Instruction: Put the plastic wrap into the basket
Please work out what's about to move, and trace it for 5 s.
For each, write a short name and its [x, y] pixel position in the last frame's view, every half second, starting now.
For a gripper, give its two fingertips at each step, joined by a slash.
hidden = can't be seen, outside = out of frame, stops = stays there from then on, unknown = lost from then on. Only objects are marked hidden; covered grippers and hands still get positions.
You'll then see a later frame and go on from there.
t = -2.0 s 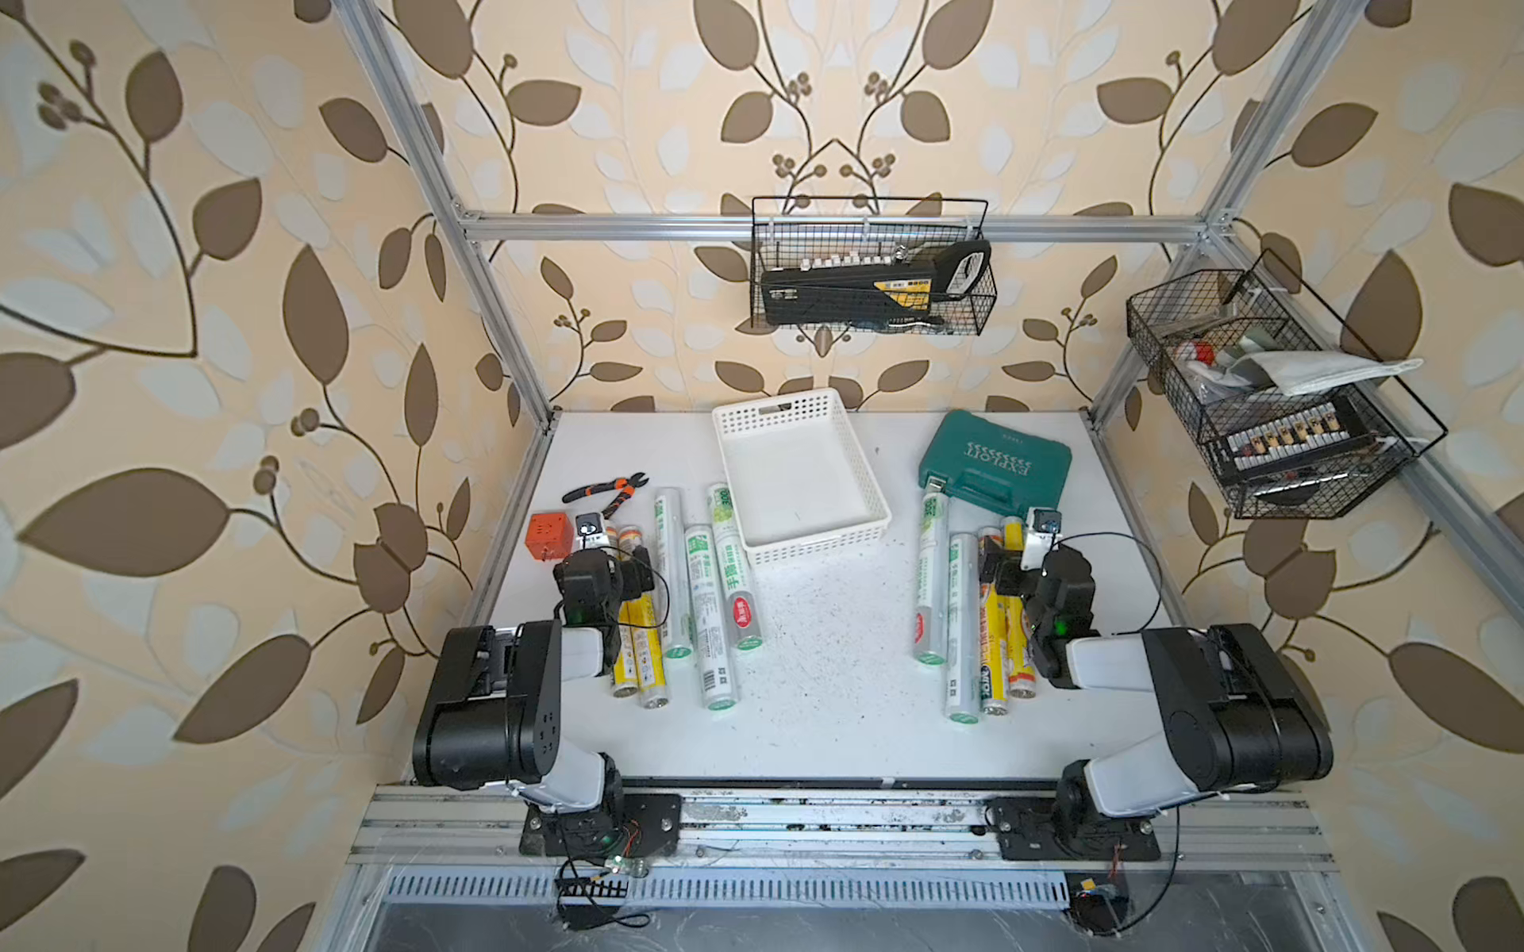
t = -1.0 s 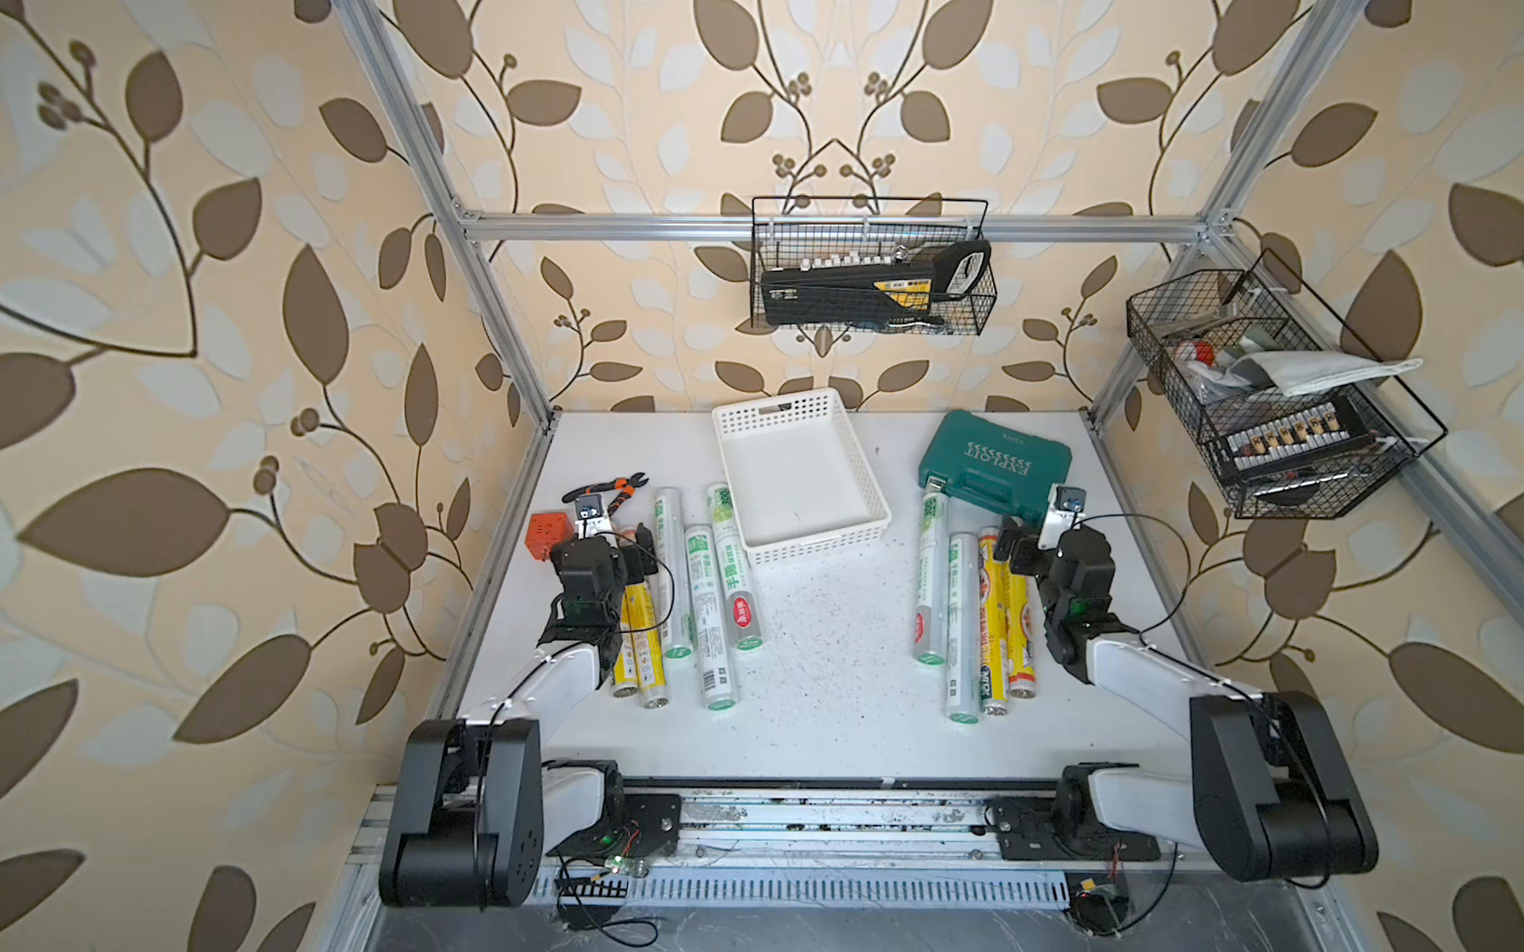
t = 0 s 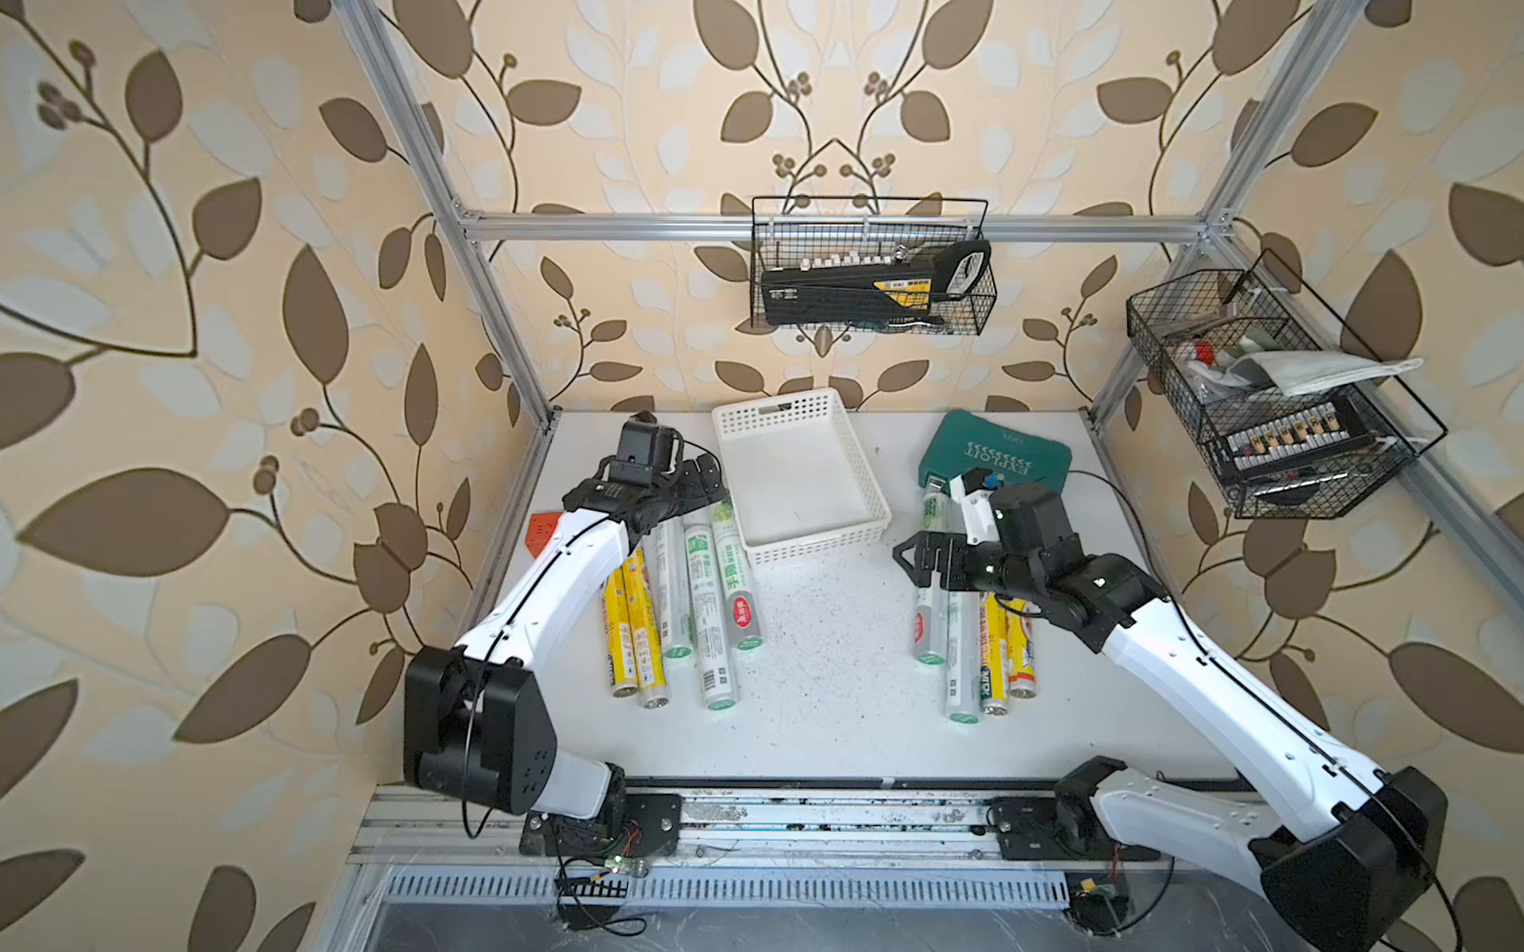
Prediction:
white plastic basket: [800, 476] [800, 476] [800, 476] [809, 476] [819, 487] [830, 517] [835, 543] [838, 563] [839, 578] stops
left gripper: [691, 471]/[721, 481] [700, 452]/[726, 459] [710, 457]/[729, 457] [722, 473]/[739, 471] [732, 488]/[748, 485] [740, 515]/[757, 513] [744, 539]/[760, 538] [745, 558]/[761, 557] [744, 571]/[763, 571] [731, 566]/[764, 564] [725, 558]/[764, 555]
right gripper: [895, 552]/[924, 566] [876, 590]/[907, 605] [881, 602]/[912, 614] [888, 607]/[919, 618] [896, 613]/[927, 621] [925, 599]/[954, 606] [933, 587]/[966, 594] [929, 580]/[963, 588] [925, 575]/[962, 580] stops

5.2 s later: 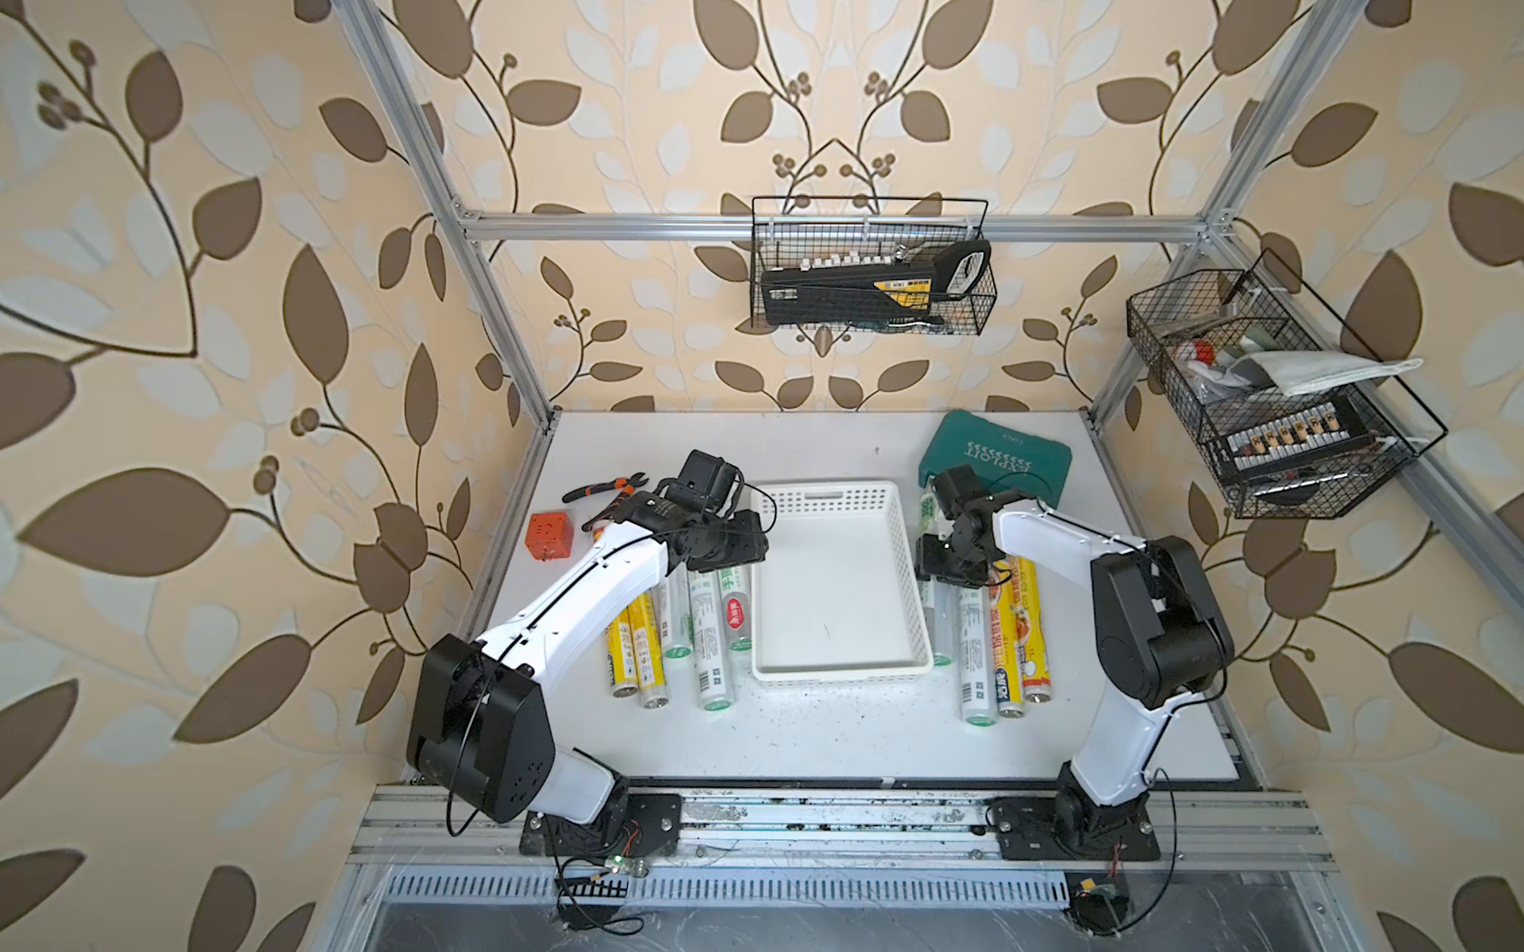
green plastic wrap roll with red label: [938, 574] [945, 571] [911, 568] [876, 564] [875, 575] [884, 585] [890, 590] stops
left gripper: [724, 555]/[764, 552] [719, 550]/[760, 547] [709, 544]/[749, 542] [698, 538]/[739, 536] [695, 543]/[736, 541] [695, 551]/[736, 549] [696, 559]/[737, 557] [693, 568]/[733, 565] [662, 579]/[702, 573] [631, 602]/[672, 592] [626, 619]/[668, 606]
right gripper: [919, 566]/[957, 571] [929, 566]/[962, 569] [894, 563]/[927, 565] [860, 560]/[893, 562] [859, 570]/[892, 573] [866, 582]/[900, 583] [871, 588]/[908, 588] [876, 583]/[914, 584] [888, 569]/[926, 571] [899, 571]/[937, 574] [900, 576]/[938, 578]

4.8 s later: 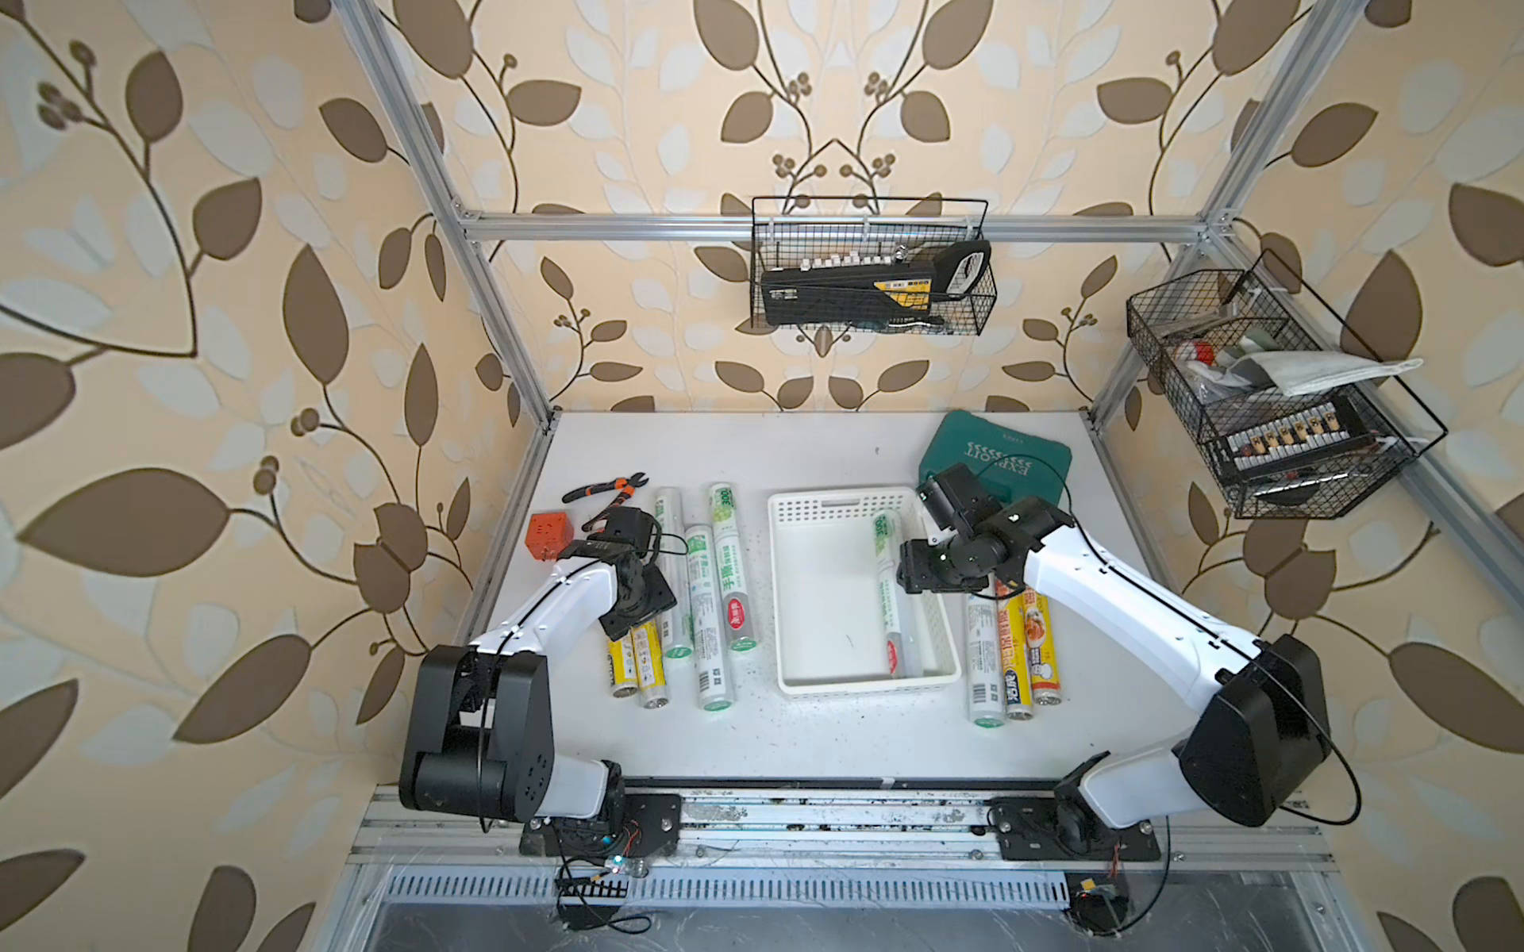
yellow plastic wrap roll: [641, 619] [645, 616] [645, 612] [648, 569] [718, 511] [808, 525] [848, 557] [868, 578] [867, 587] [871, 595] [870, 599]
left gripper: [626, 616]/[669, 605] [626, 624]/[667, 609] [631, 624]/[664, 609] [631, 574]/[664, 562] [703, 527]/[737, 521] [791, 537]/[827, 534] [831, 565]/[867, 563] [852, 586]/[886, 583] [851, 596]/[884, 591] stops
right gripper: [900, 576]/[938, 578] [900, 576]/[938, 578] [900, 576]/[938, 578] [903, 574]/[941, 576] [923, 575]/[961, 578] [937, 583]/[973, 587] [933, 592]/[969, 597] [930, 599]/[966, 604] [927, 603]/[963, 608] [919, 606]/[955, 611] [914, 608]/[949, 613]

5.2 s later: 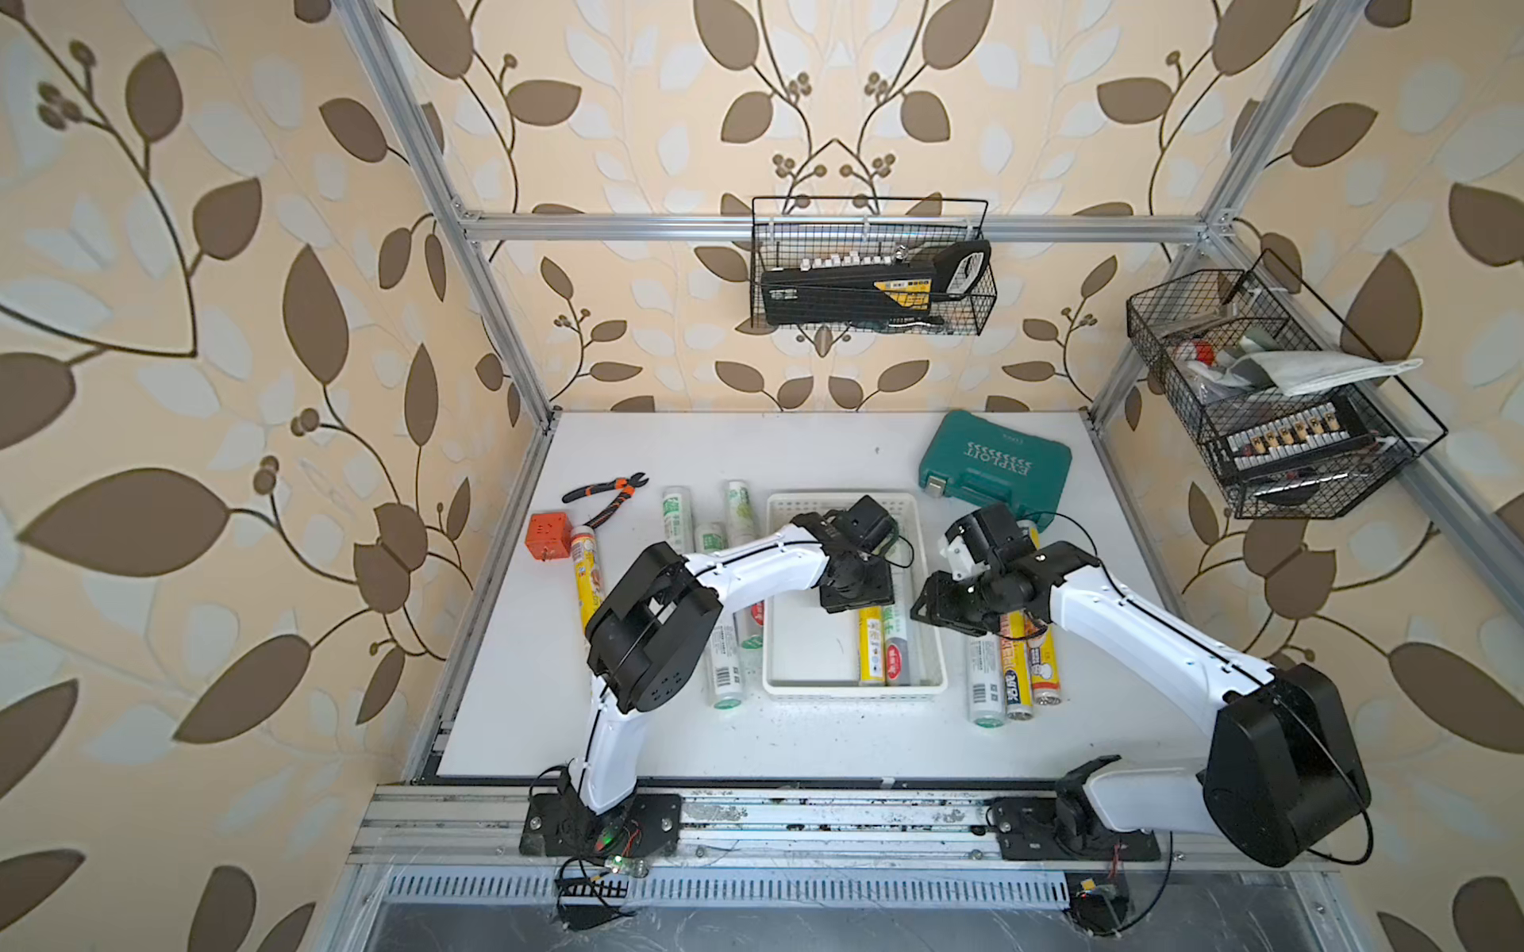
white and green plastic wrap roll: [981, 631] [981, 631] [981, 631] [979, 630] [973, 628] [967, 626] [970, 613] [974, 596] [959, 583] [906, 576] [863, 587]
left gripper: [850, 602]/[891, 597] [826, 577]/[866, 575] [769, 556]/[809, 555] [718, 556]/[759, 556] [709, 559]/[750, 559] [701, 561]/[741, 561] [696, 562]/[737, 562] [691, 563]/[732, 563] [686, 565]/[726, 565] stops
right gripper: [912, 609]/[948, 614] [941, 596]/[976, 601] [961, 601]/[998, 605] [958, 611]/[996, 615] [954, 615]/[991, 618] [950, 619]/[986, 621] [952, 608]/[987, 610] [955, 594]/[990, 597] [939, 582]/[975, 584] [885, 572]/[923, 574] [843, 582]/[879, 585]

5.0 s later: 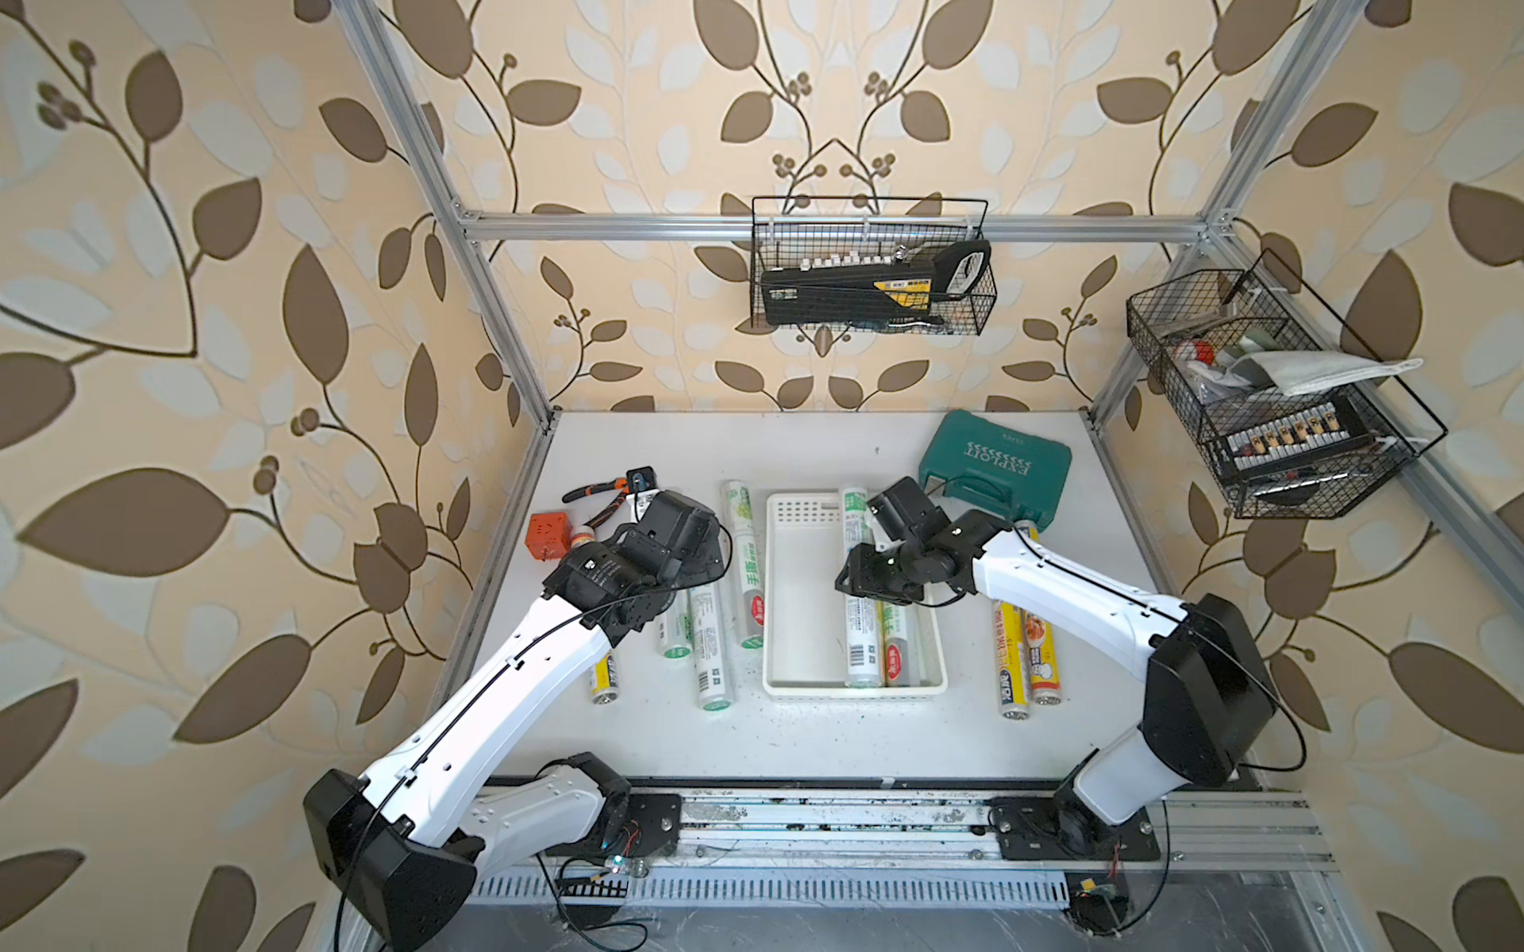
left gripper: [676, 569]/[717, 569] [677, 569]/[718, 569] [680, 571]/[720, 571] [685, 572]/[725, 572] [699, 576]/[739, 574] [710, 576]/[750, 574] [712, 576]/[753, 573] [716, 573]/[757, 568] [723, 566]/[762, 562] [730, 562]/[766, 557] [735, 558]/[766, 555]
right gripper: [841, 583]/[876, 585] [828, 599]/[864, 600] [825, 607]/[863, 606] [828, 607]/[868, 605] [843, 589]/[882, 588] [878, 581]/[916, 582] [915, 589]/[952, 591] [928, 595]/[964, 598] [930, 601]/[966, 604] [925, 608]/[961, 610] [922, 612]/[957, 614]

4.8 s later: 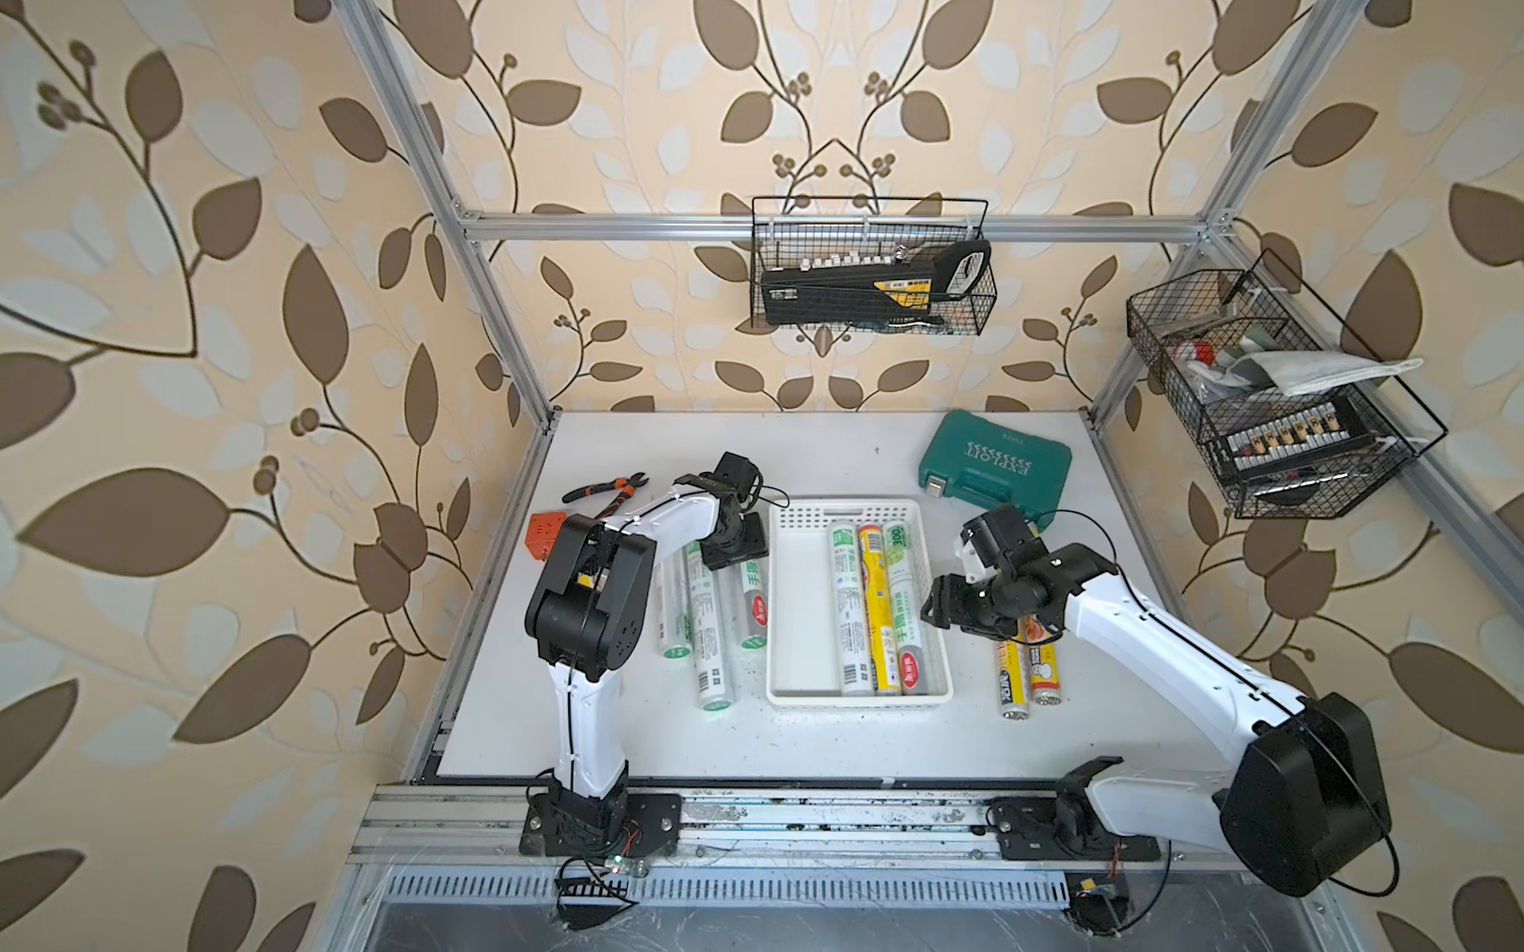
green plastic wrap roll with red label: [750, 564] [750, 564] [752, 539] [772, 541] [799, 572] [817, 591] [818, 597] [822, 607] stops
left gripper: [734, 559]/[767, 555] [736, 557]/[764, 555] [736, 526]/[768, 524] [758, 527]/[791, 525] [785, 556]/[818, 555] [800, 575]/[834, 574] [803, 583]/[837, 581] [807, 595]/[841, 593] stops

